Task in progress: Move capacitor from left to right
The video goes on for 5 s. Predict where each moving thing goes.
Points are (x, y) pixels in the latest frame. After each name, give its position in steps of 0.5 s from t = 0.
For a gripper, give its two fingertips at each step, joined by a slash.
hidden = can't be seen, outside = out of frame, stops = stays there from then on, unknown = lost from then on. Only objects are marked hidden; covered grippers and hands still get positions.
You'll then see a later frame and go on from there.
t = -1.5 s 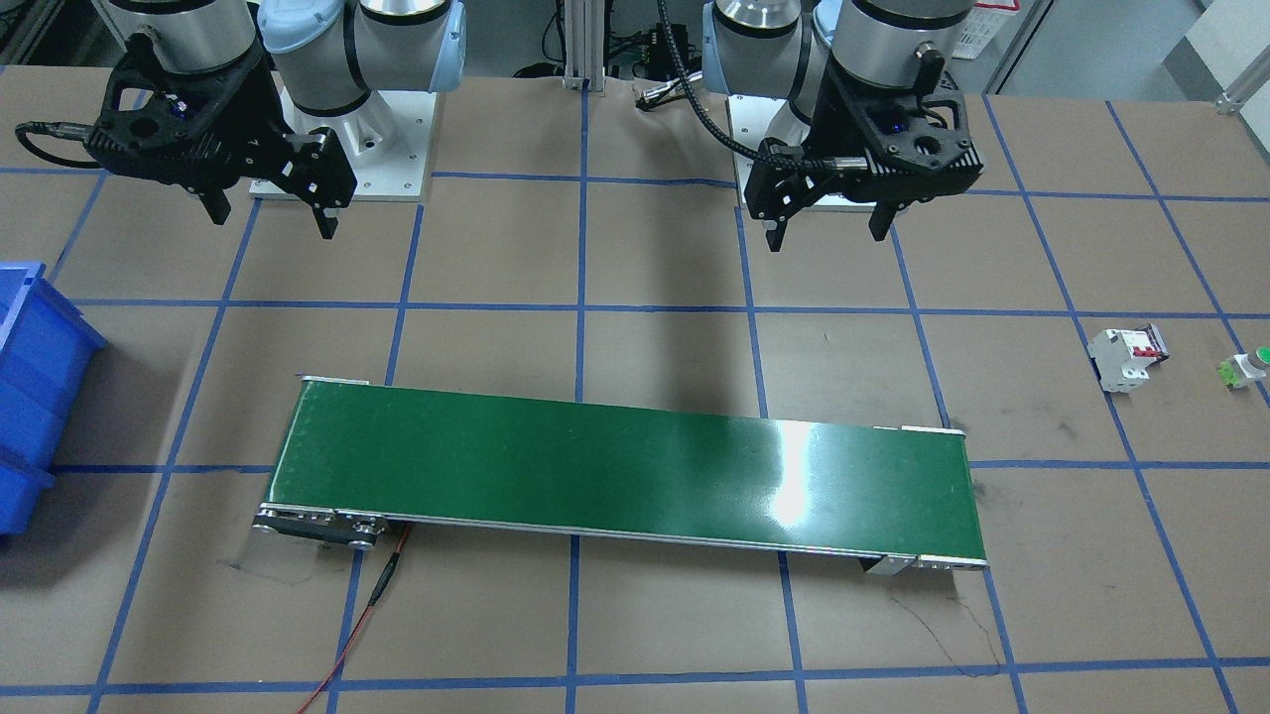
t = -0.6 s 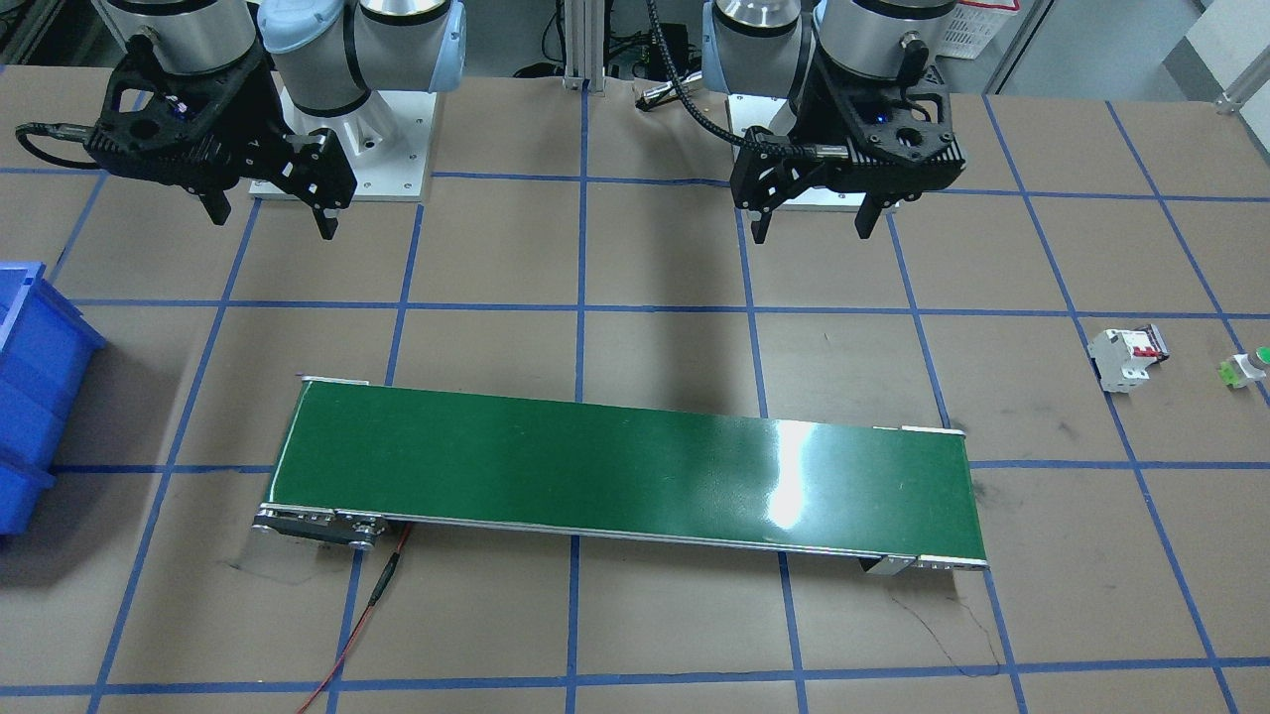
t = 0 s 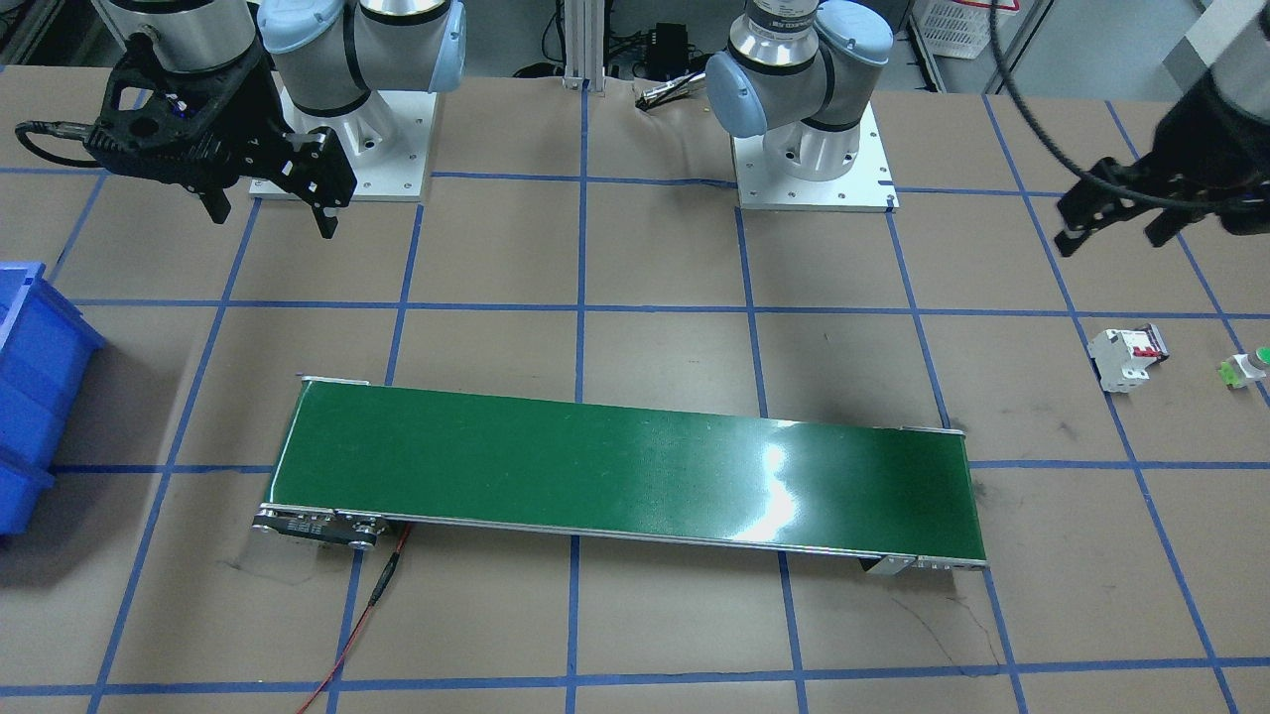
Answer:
black cylindrical capacitor: (1153, 343) (1153, 343) (1153, 343) (1153, 343) (1153, 343) (1153, 343) (1153, 343) (1153, 343) (1153, 343) (1153, 343) (1193, 300)
robot's left gripper: (1102, 246)/(1016, 255) outside/(1209, 228) outside/(1249, 305) (1261, 337)/(1199, 336) (1221, 342)/(1165, 339) (1218, 353)/(1161, 349) (1195, 356)/(1144, 352) (1182, 358)/(1139, 354) (1170, 359)/(1137, 357) (1161, 359)/(1141, 357) (1171, 324)/(1153, 322)

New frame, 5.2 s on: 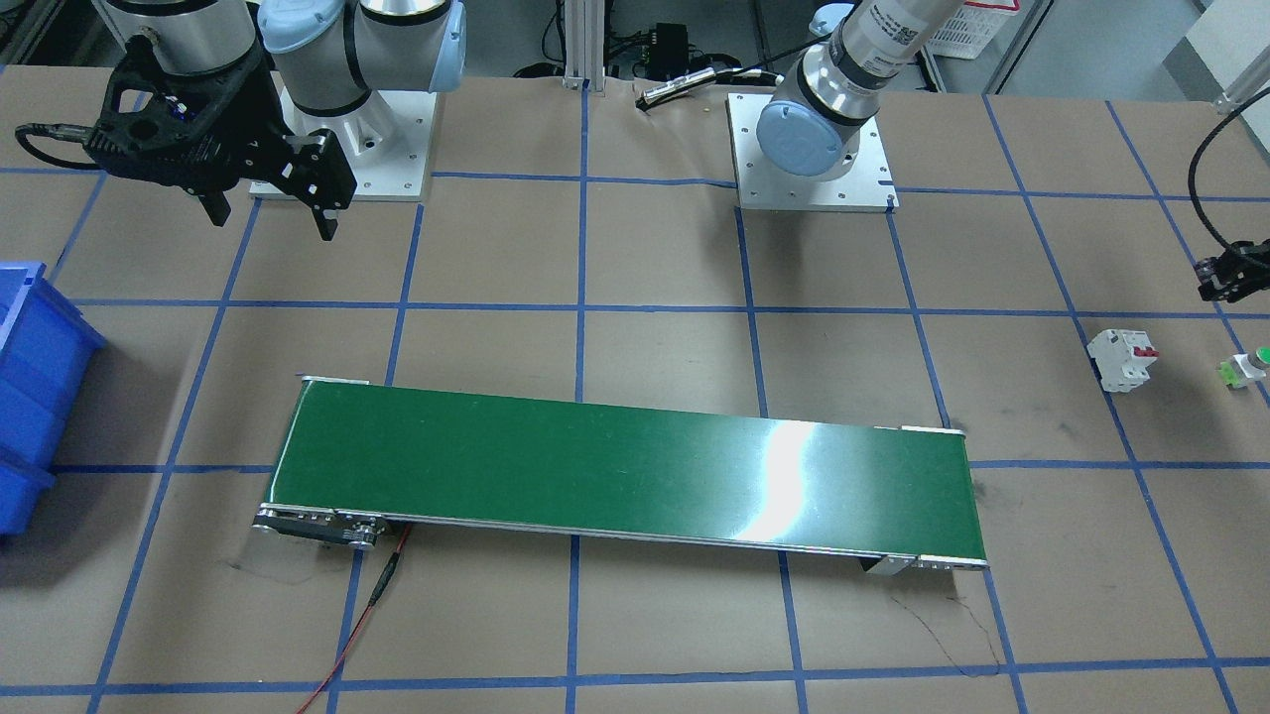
black cylindrical capacitor: (1210, 282) (1151, 335) (1046, 385) (933, 429) (908, 467) (900, 482) (868, 483) (830, 482) (794, 481) (759, 478) (723, 476)
robot's left gripper: (1207, 305)/(1187, 304) (1237, 318)/(1212, 317) (1068, 401)/(1039, 401) (958, 442)/(930, 442) (932, 486)/(905, 484) (919, 495)/(891, 492) (948, 502)/(876, 498) (930, 379)/(848, 382) (939, 250)/(848, 254) (907, 235)/(815, 234) (899, 235)/(807, 231)
robot's right gripper: (327, 235)/(230, 222) (327, 235)/(230, 222) (327, 235)/(230, 222) (328, 235)/(230, 221) (328, 235)/(230, 221) (328, 237)/(231, 223) (332, 280)/(237, 267) (348, 354)/(259, 341) (403, 398)/(323, 397) (384, 419)/(312, 431) (392, 415)/(323, 431)

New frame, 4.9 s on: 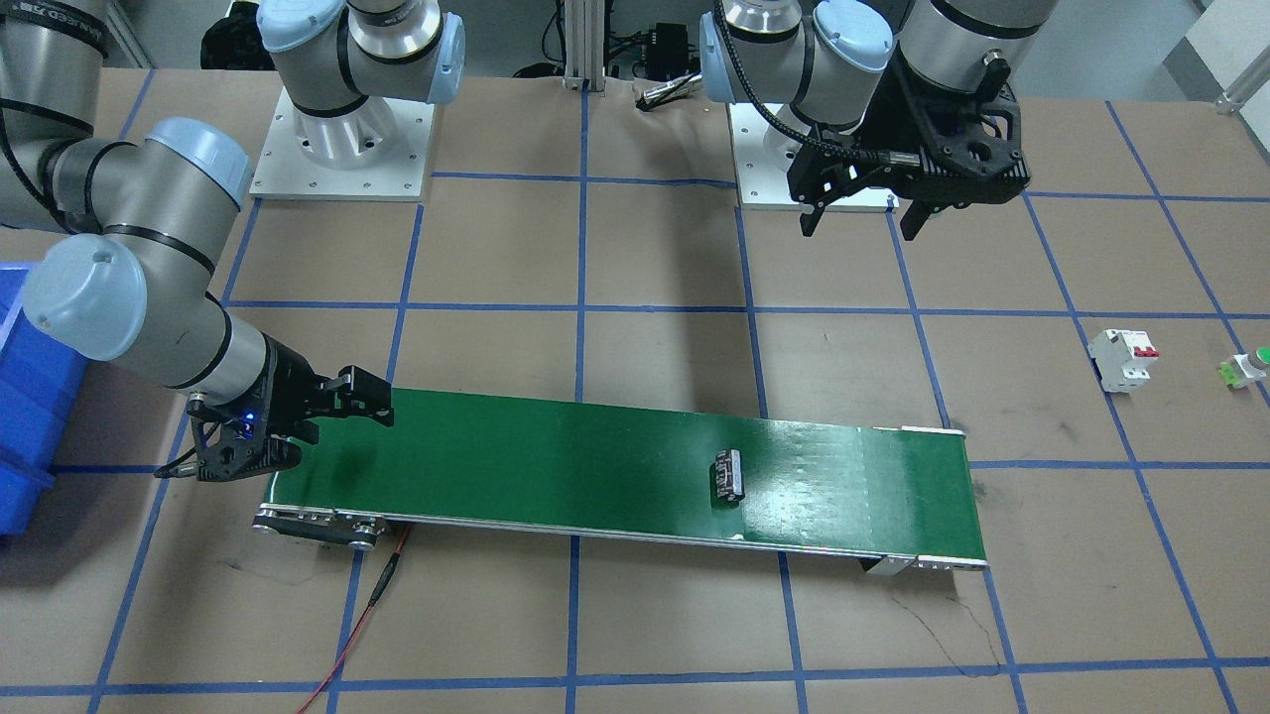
black cylindrical capacitor: (728, 476) (689, 472) (650, 469) (610, 465) (573, 462) (537, 459) (502, 457) (466, 456) (430, 454) (403, 452) (365, 450)
robot's right gripper: (391, 415)/(323, 431) (395, 418)/(327, 435) (392, 423)/(330, 439) (396, 423)/(333, 435) (395, 435)/(329, 447) (403, 442)/(338, 456) (405, 443)/(340, 456) (418, 441)/(354, 452) (444, 436)/(378, 446) (433, 438)/(371, 444) (392, 443)/(365, 445)

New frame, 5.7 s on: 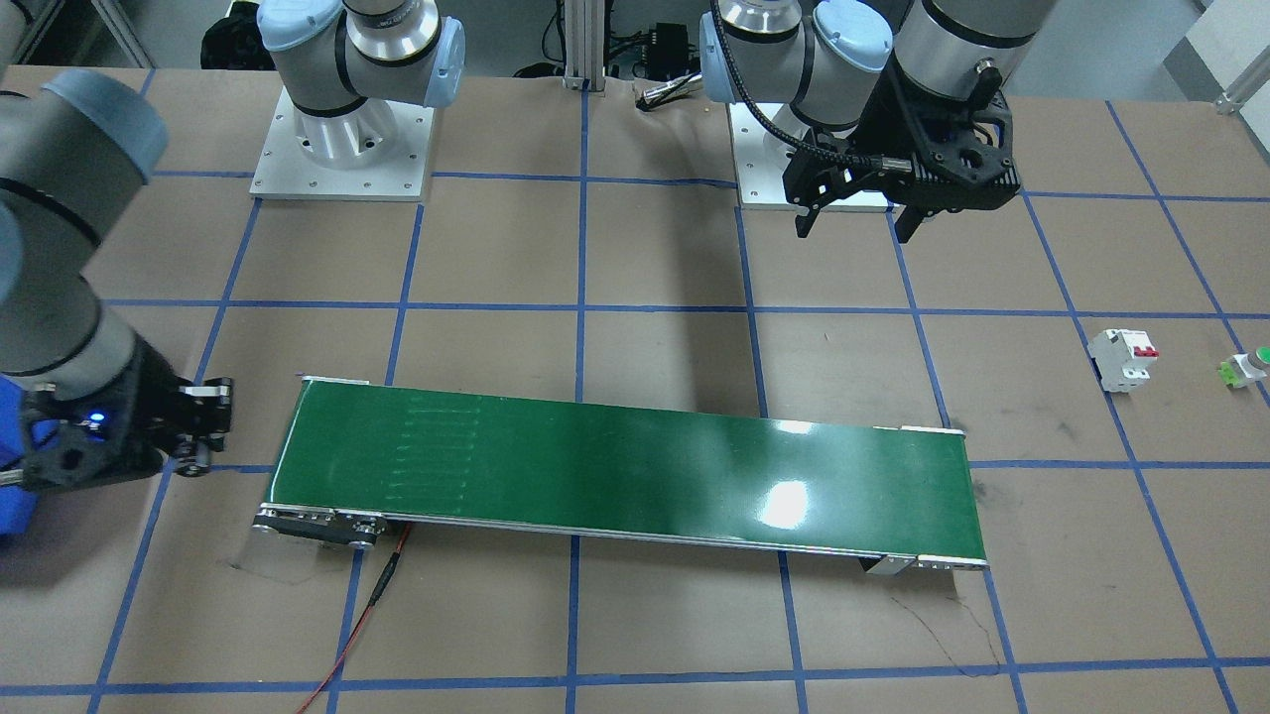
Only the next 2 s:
robot's right gripper: (176, 437)/(141, 445) outside outside outside outside

